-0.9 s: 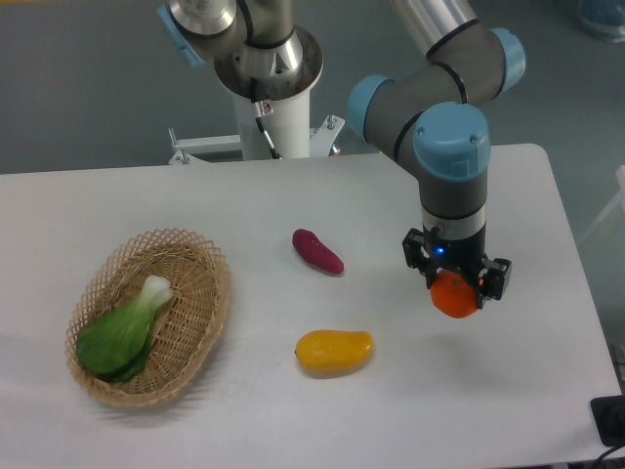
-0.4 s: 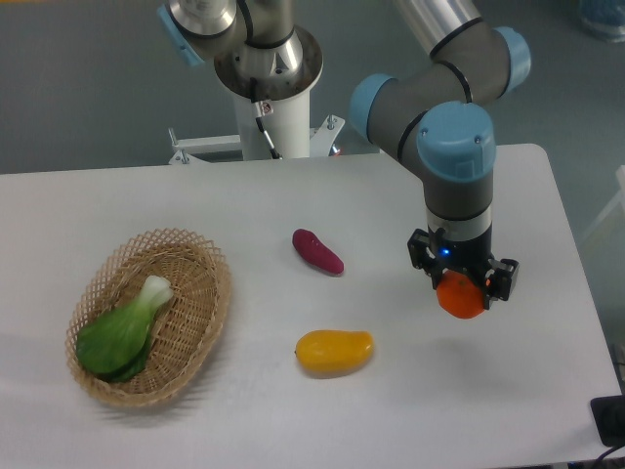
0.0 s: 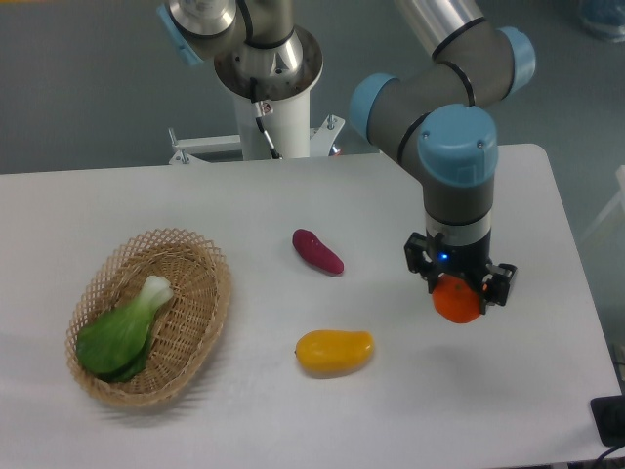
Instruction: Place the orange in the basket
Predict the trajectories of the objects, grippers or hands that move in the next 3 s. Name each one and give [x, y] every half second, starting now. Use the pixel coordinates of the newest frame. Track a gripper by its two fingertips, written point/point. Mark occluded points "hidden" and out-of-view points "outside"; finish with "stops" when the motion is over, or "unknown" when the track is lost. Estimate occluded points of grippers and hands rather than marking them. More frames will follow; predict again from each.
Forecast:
orange: [456, 300] [378, 316] [249, 319] [189, 313] [180, 318] stops
black robot gripper: [432, 291]/[481, 312] [355, 306]/[401, 327] [231, 306]/[268, 332] [174, 300]/[203, 329] [151, 285]/[207, 323] [287, 273]/[344, 302] [405, 245]/[457, 275]

